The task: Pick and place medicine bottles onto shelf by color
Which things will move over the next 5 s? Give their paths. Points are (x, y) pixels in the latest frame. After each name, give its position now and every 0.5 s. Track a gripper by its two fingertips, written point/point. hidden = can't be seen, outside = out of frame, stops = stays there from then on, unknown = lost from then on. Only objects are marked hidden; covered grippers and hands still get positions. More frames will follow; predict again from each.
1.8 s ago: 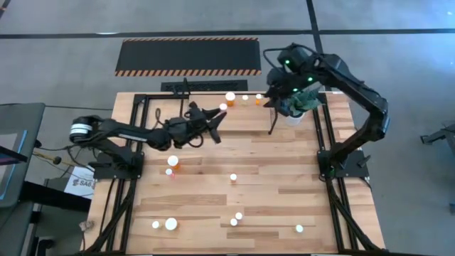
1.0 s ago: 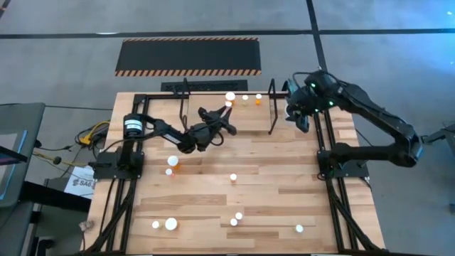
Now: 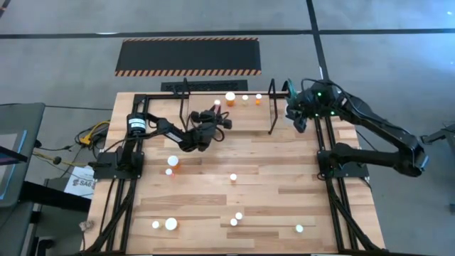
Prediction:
robot's right gripper: (285, 116)/(289, 109) (291, 119)/(295, 110) (294, 118)/(299, 111) stops

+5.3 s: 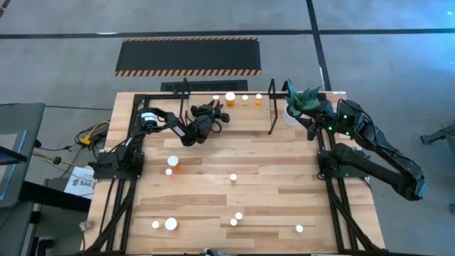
robot's left gripper: (215, 100)/(219, 101) (215, 101)/(219, 102) (216, 103)/(220, 104) (216, 106)/(220, 107) (215, 107)/(220, 108) (215, 106)/(222, 107) (216, 107)/(223, 112) (216, 100)/(219, 109) (217, 101)/(217, 111) (216, 101)/(215, 110) (221, 101)/(220, 110)

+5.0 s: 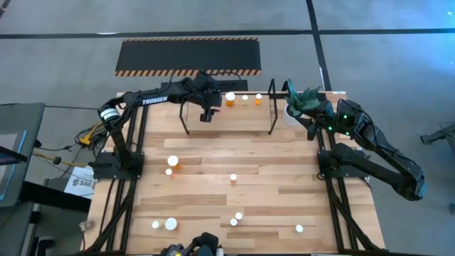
robot's left gripper: (221, 101)/(220, 110) (221, 102)/(220, 111) (219, 103)/(219, 112) (218, 104)/(218, 113) (218, 105)/(218, 112) (218, 105)/(218, 110) (216, 99)/(216, 104) stops

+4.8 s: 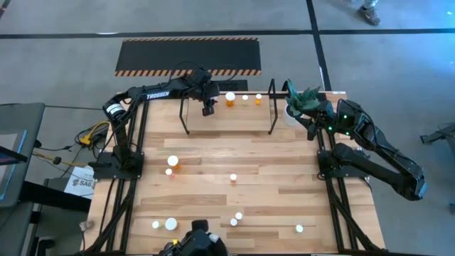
robot's left gripper: (216, 97)/(217, 102) (217, 97)/(217, 102) (215, 96)/(216, 101) (216, 96)/(217, 101) (216, 97)/(217, 101) (216, 96)/(217, 101) (216, 92)/(219, 99) (218, 89)/(220, 96) (220, 86)/(222, 92) (219, 104)/(221, 111) (222, 118)/(227, 125)

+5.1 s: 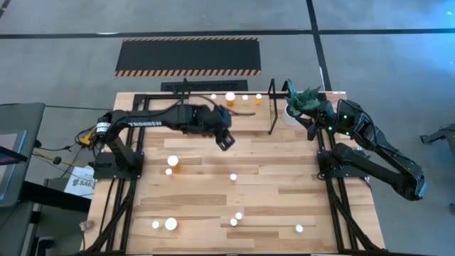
robot's left gripper: (222, 125)/(227, 132) (203, 152)/(211, 156) (178, 168)/(187, 171) (168, 176)/(177, 178) (165, 170)/(173, 171) (166, 170)/(175, 172) (168, 167)/(177, 169) (172, 165)/(180, 167) (174, 167)/(181, 168) (176, 167)/(182, 169) (178, 169)/(182, 170)

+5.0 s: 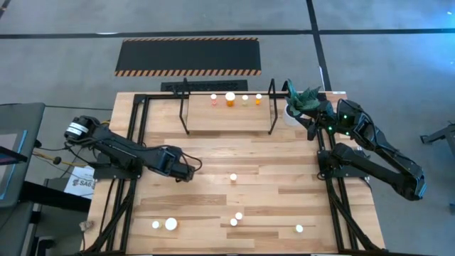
robot's left gripper: (178, 169)/(182, 170) (188, 161)/(193, 163) (199, 141)/(202, 144) (207, 129)/(210, 133) (214, 114)/(216, 119) (213, 106)/(215, 110) stops

